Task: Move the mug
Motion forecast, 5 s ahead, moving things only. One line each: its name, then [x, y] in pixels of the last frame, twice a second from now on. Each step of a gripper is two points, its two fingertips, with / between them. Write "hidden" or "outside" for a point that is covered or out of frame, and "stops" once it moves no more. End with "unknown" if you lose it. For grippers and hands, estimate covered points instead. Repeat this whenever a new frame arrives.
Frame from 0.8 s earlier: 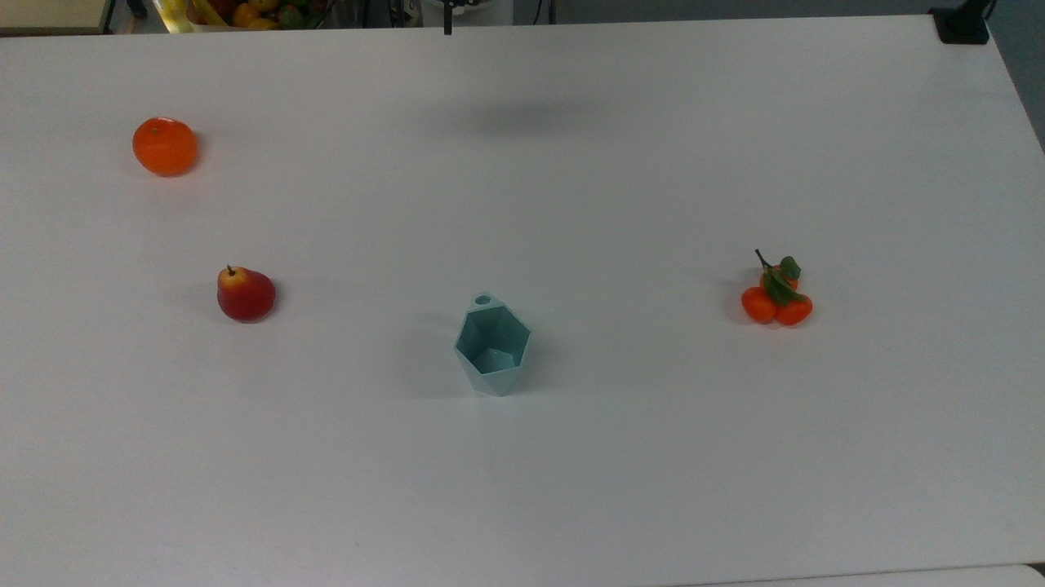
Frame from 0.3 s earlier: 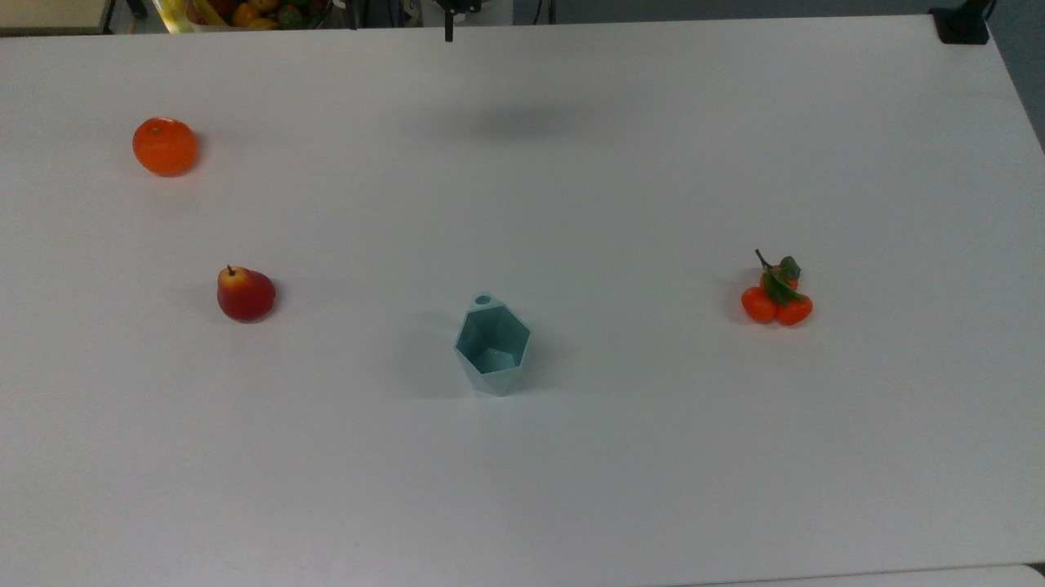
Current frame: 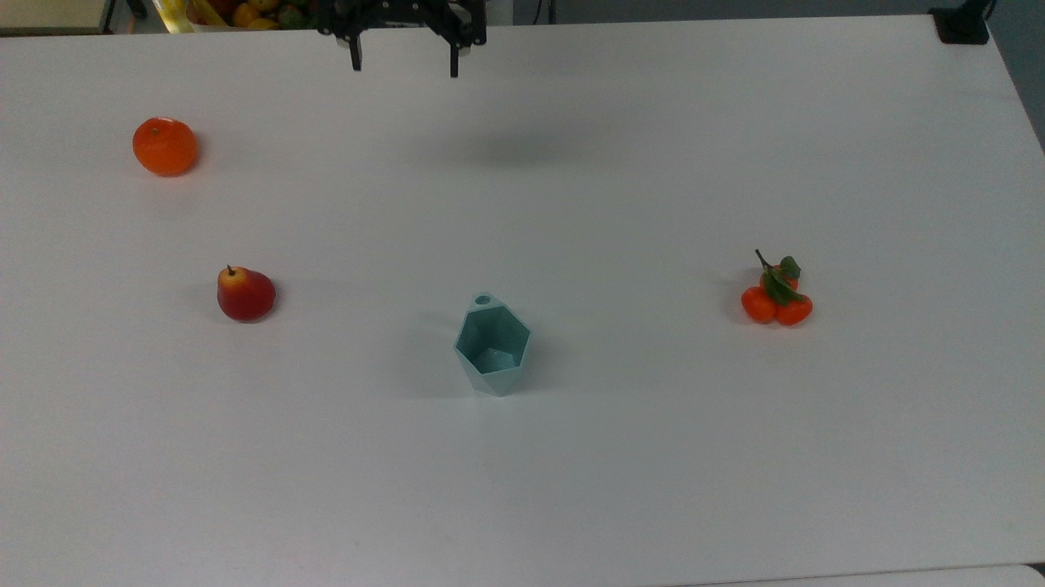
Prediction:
teal hexagonal mug: [493, 346] [493, 346] [493, 346] [493, 346] [492, 344] [483, 329] [473, 289] [459, 208] [452, 191] stops
gripper: [359, 73]/[448, 77] [400, 189]/[484, 188] [423, 264]/[501, 257] [441, 312]/[513, 304] [462, 323]/[495, 319] [470, 325]/[489, 323] [458, 257]/[478, 257] [453, 169]/[471, 171] [448, 159]/[465, 162] [441, 151]/[468, 155] [407, 120]/[480, 132]

